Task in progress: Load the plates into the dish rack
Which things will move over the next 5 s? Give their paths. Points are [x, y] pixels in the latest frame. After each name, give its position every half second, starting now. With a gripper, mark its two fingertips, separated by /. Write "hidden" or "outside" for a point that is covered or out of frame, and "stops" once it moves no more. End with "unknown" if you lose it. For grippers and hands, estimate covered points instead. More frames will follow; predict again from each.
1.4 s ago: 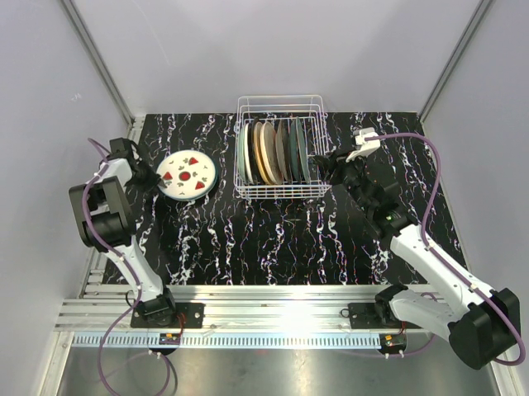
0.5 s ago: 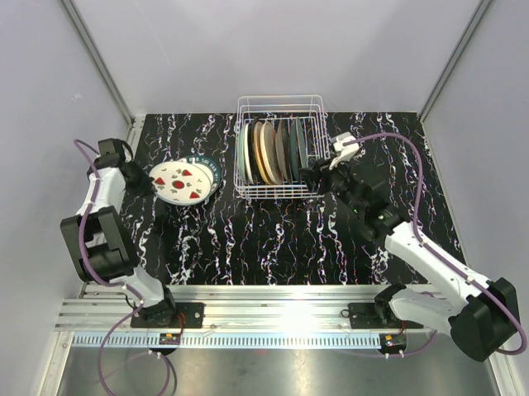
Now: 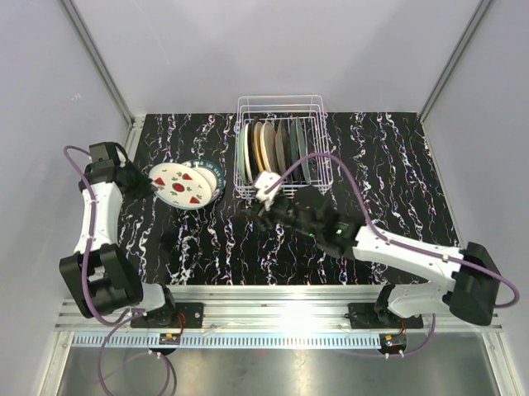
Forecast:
white plate with watermelon pattern: [179, 186] [187, 187] [194, 188] [201, 189] [210, 202] [236, 201] [294, 177] [351, 152] [380, 136] [351, 136] [322, 137]
robot's left gripper: [155, 189]/[155, 188] [159, 195]/[159, 195] [169, 197]/[169, 197] [172, 193]/[173, 192] [163, 194]/[179, 175] [144, 166]/[163, 148] [149, 186]/[169, 169] [143, 182]/[165, 166] [144, 183]/[165, 167] [146, 185]/[166, 168] [147, 187]/[166, 169]
robot's right gripper: [243, 210]/[251, 195] [205, 238]/[213, 211] [202, 222]/[207, 202] [206, 203]/[207, 200] [211, 215]/[212, 212] [225, 225]/[227, 221] [272, 207]/[276, 204] [343, 157]/[348, 156] [370, 149]/[374, 150] [324, 142]/[328, 142] [315, 143]/[318, 143]

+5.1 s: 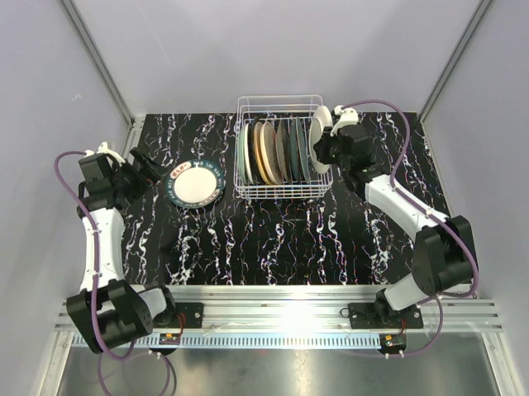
white plate with watermelon pattern: [321, 139] [318, 144] [315, 149] [311, 151] stops
white plate with green lettered rim: [195, 183] [195, 183] [195, 183] [195, 183] [195, 183] [195, 183] [195, 183] [195, 183] [196, 183] [194, 182] [182, 180]
robot's left gripper: [147, 187]/[166, 169] [148, 187]/[166, 169] [148, 187]/[167, 169] [148, 187]/[167, 169] [147, 188]/[165, 170] [155, 203]/[172, 184] [166, 211]/[179, 194] [169, 207]/[181, 191] [177, 199]/[182, 192] [174, 193]/[174, 193] [161, 192]/[161, 192]
robot's right gripper: [315, 146]/[319, 146] [312, 155]/[316, 155] [309, 156]/[314, 156] [306, 144]/[315, 143] [309, 134]/[319, 133] [290, 145]/[300, 141] [291, 158]/[300, 154] [294, 161]/[304, 156] [299, 159]/[308, 155] [300, 159]/[309, 155] [284, 170]/[292, 163]

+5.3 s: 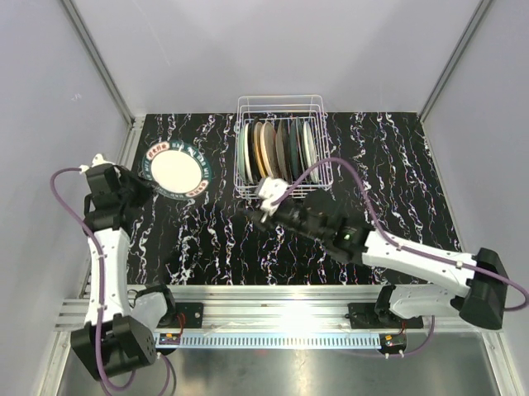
white plate with green lettered rim: [176, 170] [180, 169] [187, 178] [190, 182] [200, 187] [244, 170] [288, 153] [331, 137] [334, 139] [327, 140] [326, 143]
robot's left gripper: [155, 183]/[155, 182] [155, 183]/[156, 182] [163, 192]/[164, 191] [162, 192]/[169, 185] [165, 188]/[179, 174] [163, 185]/[181, 169] [152, 169]/[172, 154] [155, 177]/[176, 164] stops
robot's right gripper: [240, 207]/[249, 189] [205, 225]/[209, 200] [185, 215]/[187, 199] [190, 202]/[190, 202] [197, 206]/[197, 206] [215, 222]/[215, 222] [268, 184]/[269, 184] [328, 152]/[328, 152] [331, 145]/[331, 145] [324, 141]/[324, 141] [324, 143]/[324, 143]

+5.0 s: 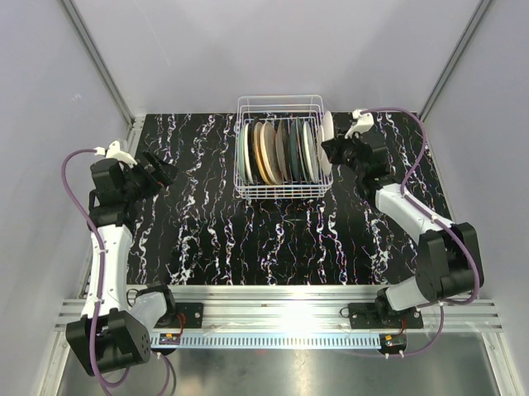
robot's right gripper: [324, 143]/[324, 143] [324, 142]/[324, 142] [323, 140]/[323, 140] [322, 140]/[323, 140] [322, 147]/[324, 147] [321, 150]/[327, 150] [323, 145]/[330, 145] [327, 146]/[329, 146] [325, 149]/[326, 149] [327, 153]/[328, 153] [327, 154]/[328, 154]

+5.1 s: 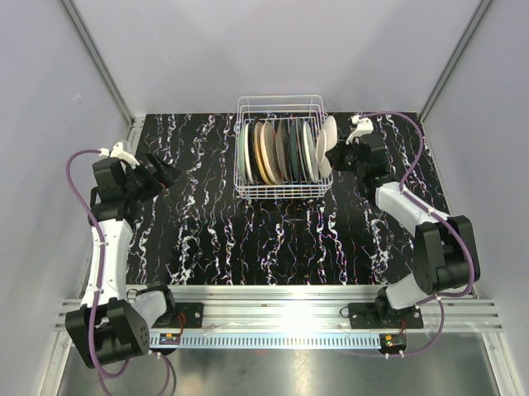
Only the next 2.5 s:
robot's left gripper: [159, 185]/[180, 171] [159, 185]/[180, 171] [158, 184]/[179, 170] [164, 177]/[186, 168] [168, 173]/[193, 170] [165, 174]/[191, 170]
robot's right gripper: [327, 154]/[329, 154] [324, 166]/[340, 166] [327, 162]/[352, 163] [355, 153]/[383, 163] [363, 160]/[391, 172] [366, 163]/[393, 176]

